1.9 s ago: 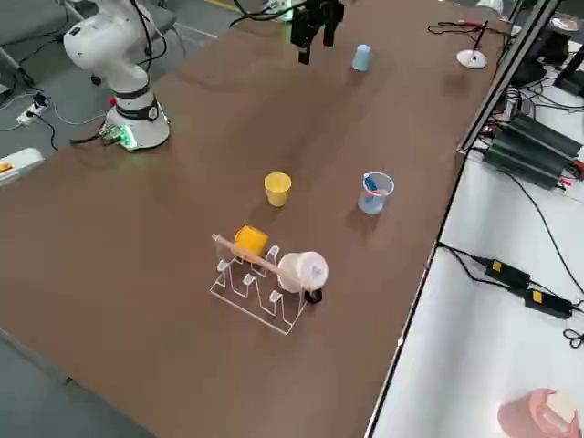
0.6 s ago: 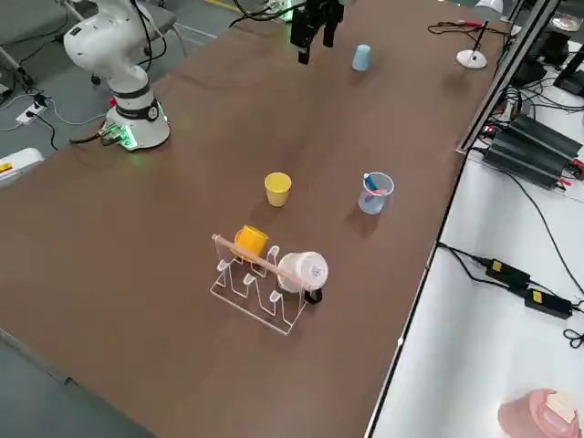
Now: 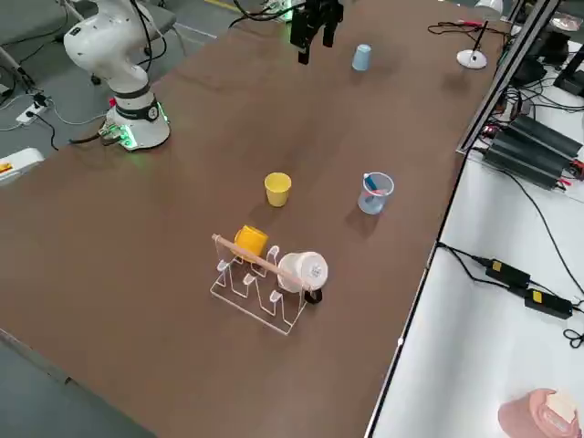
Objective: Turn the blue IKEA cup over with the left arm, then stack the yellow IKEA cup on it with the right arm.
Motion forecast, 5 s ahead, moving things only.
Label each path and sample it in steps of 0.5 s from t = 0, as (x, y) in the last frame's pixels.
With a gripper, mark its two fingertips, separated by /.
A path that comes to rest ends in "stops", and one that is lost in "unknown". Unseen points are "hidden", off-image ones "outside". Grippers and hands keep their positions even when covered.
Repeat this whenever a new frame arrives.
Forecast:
robot's left gripper: outside outside outside/(409, 10) (384, 23)/(399, 35) (368, 36)/(382, 48) (360, 42)/(375, 53) (357, 48)/(371, 58) (353, 51)/(368, 61) stops
robot's right gripper: (304, 61)/(326, 46) (303, 62)/(326, 46) (303, 62)/(325, 46) (303, 62)/(325, 46) (303, 60)/(325, 44) (303, 60)/(325, 44) (303, 60)/(325, 45) (300, 65)/(322, 50) (307, 73)/(329, 57) (317, 112)/(336, 96) (321, 127)/(336, 108)

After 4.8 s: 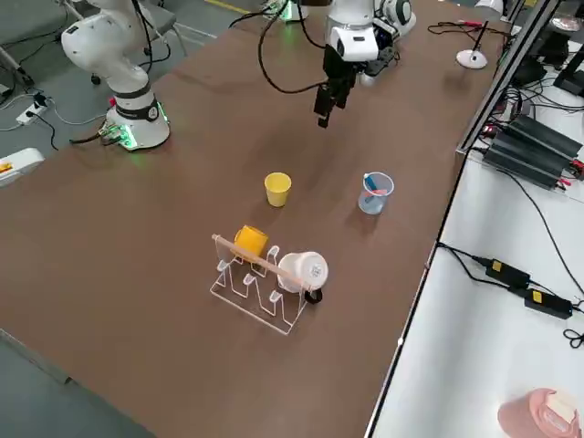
light blue plastic cup: hidden hidden hidden (391, 23) (383, 33) (375, 37) (367, 40) (360, 43) (354, 54) (349, 65) (344, 73)
robot's left gripper: (352, 55)/(365, 64) (358, 55)/(370, 62) (375, 39)/(387, 45) (384, 24)/(396, 31) (377, 38)/(390, 43) (375, 36)/(389, 39) (374, 31)/(387, 34) (361, 43)/(372, 48) (355, 60)/(363, 67) (353, 66)/(359, 73) (351, 73)/(356, 80)
robot's right gripper: (323, 124)/(339, 107) (313, 139)/(326, 118) (291, 169)/(306, 147) (284, 183)/(298, 161) (271, 195)/(285, 173) (268, 197)/(281, 176) (268, 200)/(280, 179) (266, 209)/(277, 188) (273, 205)/(275, 201) (275, 202)/(276, 201) (286, 191)/(287, 190)

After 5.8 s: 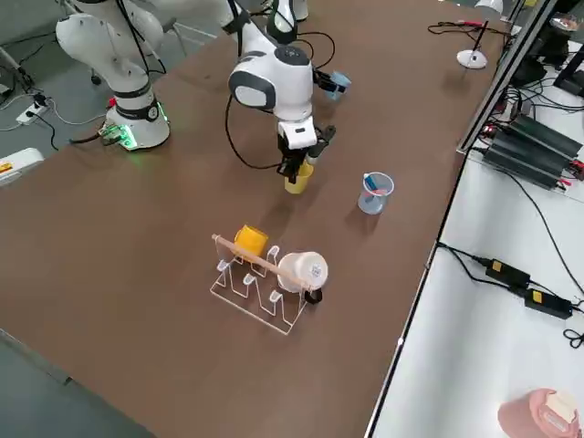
light blue plastic cup: (337, 86) (337, 90) (337, 94) hidden hidden hidden (338, 97) stops
yellow plastic cup: (298, 176) (305, 168) (312, 160) (322, 149) (333, 136) (344, 107) (355, 73) (354, 71) (351, 76) (347, 79) (346, 81)
robot's left gripper: (341, 84)/(345, 90) (340, 84)/(345, 90) (339, 83)/(345, 90) (340, 78)/(346, 83) (343, 54)/(351, 58) (376, 10)/(390, 5) outside outside outside outside outside
robot's right gripper: (293, 181)/(294, 180) (295, 177)/(296, 176) (306, 164)/(306, 163) (321, 153)/(322, 152) (328, 143)/(329, 142) (346, 111)/(347, 110) (352, 76)/(353, 75) (350, 76)/(351, 75) (347, 81)/(348, 81) (342, 82)/(343, 81) (341, 89)/(341, 88)

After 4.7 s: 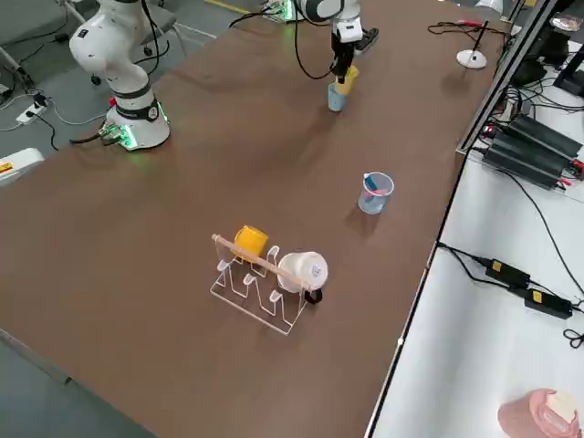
yellow plastic cup: (346, 79) (346, 83) (346, 87) (346, 93) stops
robot's right gripper: (342, 83)/(342, 82) (341, 90)/(341, 89) (342, 89)/(343, 87) (338, 90)/(350, 79) (339, 91)/(353, 79) (348, 114)/(358, 99) (346, 127)/(351, 111) (336, 138)/(343, 120) (330, 125)/(342, 108) (309, 98)/(328, 81) (301, 88)/(322, 71)

